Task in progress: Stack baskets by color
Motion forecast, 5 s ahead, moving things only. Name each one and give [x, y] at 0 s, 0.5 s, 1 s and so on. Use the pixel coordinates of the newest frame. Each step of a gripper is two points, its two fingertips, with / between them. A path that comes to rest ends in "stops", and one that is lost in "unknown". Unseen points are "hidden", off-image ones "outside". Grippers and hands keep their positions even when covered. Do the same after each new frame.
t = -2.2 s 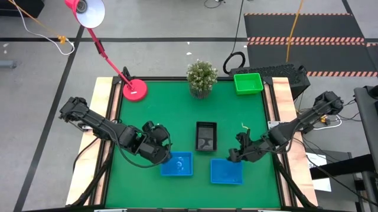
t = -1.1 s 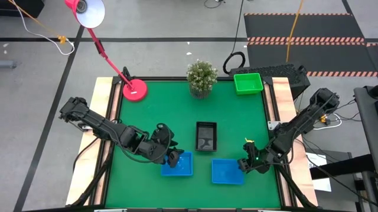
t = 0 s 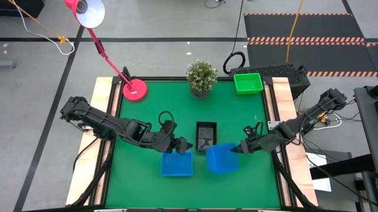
blue plastic basket: [222, 158] [218, 147] [214, 137] [214, 138] [214, 140] [207, 141] [195, 150] [183, 159] [177, 163] stops
robot's left gripper: [186, 143]/[193, 145] [198, 141]/[205, 143] [201, 135]/[210, 138] [203, 136]/[204, 136] [200, 138]/[201, 139] [192, 136]/[192, 137] [163, 146]/[164, 146] [158, 159]/[158, 159] [167, 165]/[168, 165] [162, 165]/[163, 165] [162, 161]/[163, 161]
robot's right gripper: [231, 151]/[231, 151] [226, 137]/[226, 137] [224, 132]/[224, 132] [224, 134]/[224, 134] [227, 135]/[228, 135] [231, 138]/[229, 137] [236, 136]/[231, 133] stops

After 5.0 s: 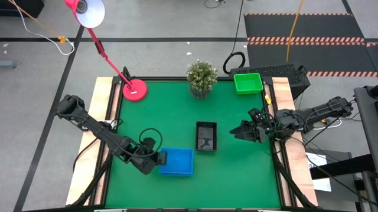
robot's left gripper: [162, 161]/[163, 161] [160, 160]/[164, 160] [161, 161]/[162, 161] [162, 162]/[162, 162] [162, 160]/[168, 160] [165, 160]/[166, 160] [164, 161]/[165, 161] [164, 159]/[165, 159] [161, 159]/[166, 158] [184, 158]/[184, 158] [181, 187]/[181, 187]
robot's right gripper: [236, 136]/[231, 133] [236, 136]/[231, 133] [235, 137]/[231, 133] [235, 137]/[231, 133] [235, 137]/[231, 133] [235, 137]/[230, 133] [234, 136]/[230, 132] [234, 136]/[230, 132] [234, 136]/[230, 132] [236, 136]/[232, 130] [240, 131]/[239, 129]

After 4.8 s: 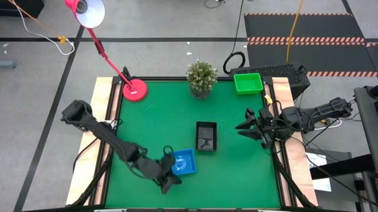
robot's left gripper: [182, 181]/[182, 181] [177, 184]/[177, 184] [172, 179]/[172, 179] [171, 163]/[171, 163] [171, 137]/[171, 137] [165, 132]/[165, 132] [164, 133]/[164, 133] [160, 133]/[160, 133] [155, 131]/[155, 131] [151, 128]/[151, 128] [148, 125]/[148, 125]

